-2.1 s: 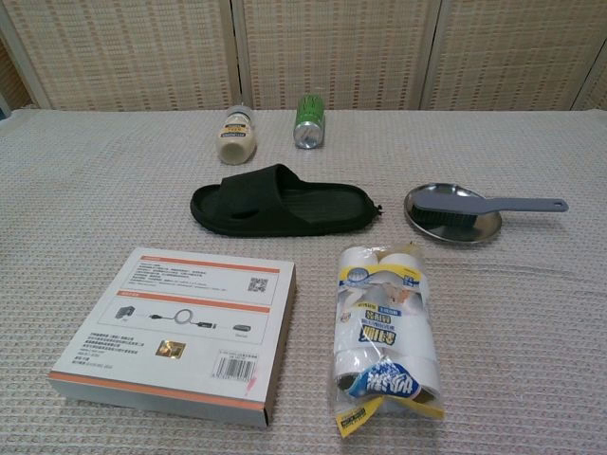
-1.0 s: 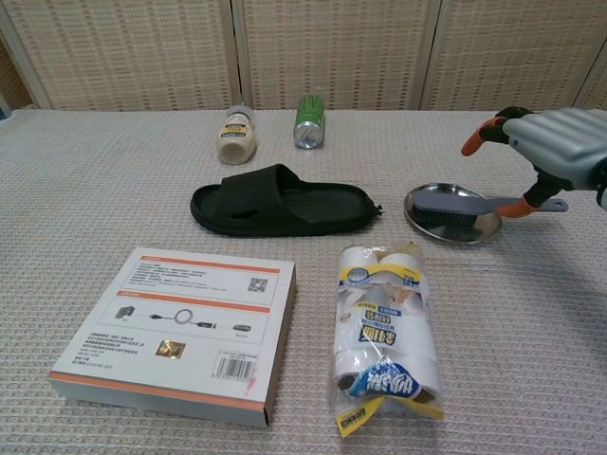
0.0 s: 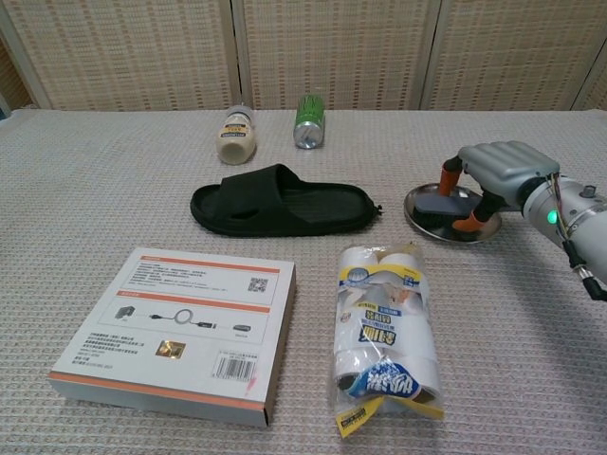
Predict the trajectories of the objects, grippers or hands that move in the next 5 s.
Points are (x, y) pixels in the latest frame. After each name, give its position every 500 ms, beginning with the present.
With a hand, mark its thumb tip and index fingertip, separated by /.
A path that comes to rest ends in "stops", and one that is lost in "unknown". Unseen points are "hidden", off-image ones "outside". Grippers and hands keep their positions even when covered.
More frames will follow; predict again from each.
grey long-handled shoe brush: (487, 209) (487, 209) (487, 210) (487, 211) (487, 208) (471, 190) (437, 171) (390, 173) (379, 180) (356, 195) (369, 193)
robot hand with orange fingertips: (455, 225)/(445, 193) (453, 222)/(446, 196) (452, 222)/(451, 200) (452, 222)/(461, 207) (449, 217)/(467, 206) (434, 200)/(456, 189) (405, 186)/(423, 173) (360, 190)/(369, 177) (349, 199)/(355, 187) (326, 216)/(330, 206) (342, 211)/(345, 201)

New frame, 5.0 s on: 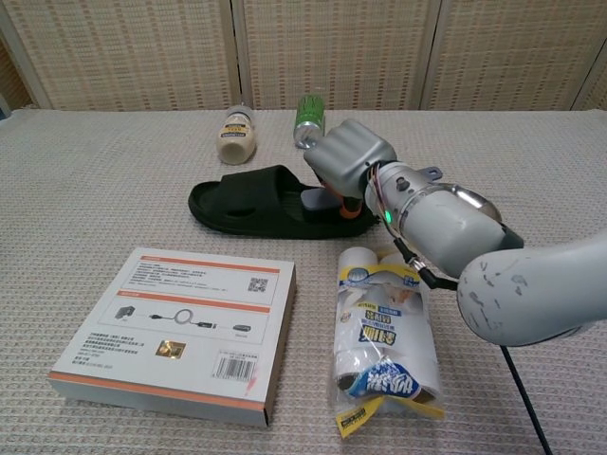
grey long-handled shoe brush: (369, 193) (347, 201) (371, 196) (349, 202) (372, 194) (377, 176) (460, 147) (501, 197) (505, 203) (492, 203) (492, 203)
robot hand with orange fingertips: (342, 211)/(345, 201) (321, 221)/(323, 209) (344, 211)/(346, 200) (322, 221)/(324, 209) (343, 207)/(346, 196) (345, 189)/(353, 179) (428, 160)/(438, 149) (474, 209)/(483, 199) (478, 216)/(485, 206) (475, 193)/(432, 160) (548, 154)/(496, 57)

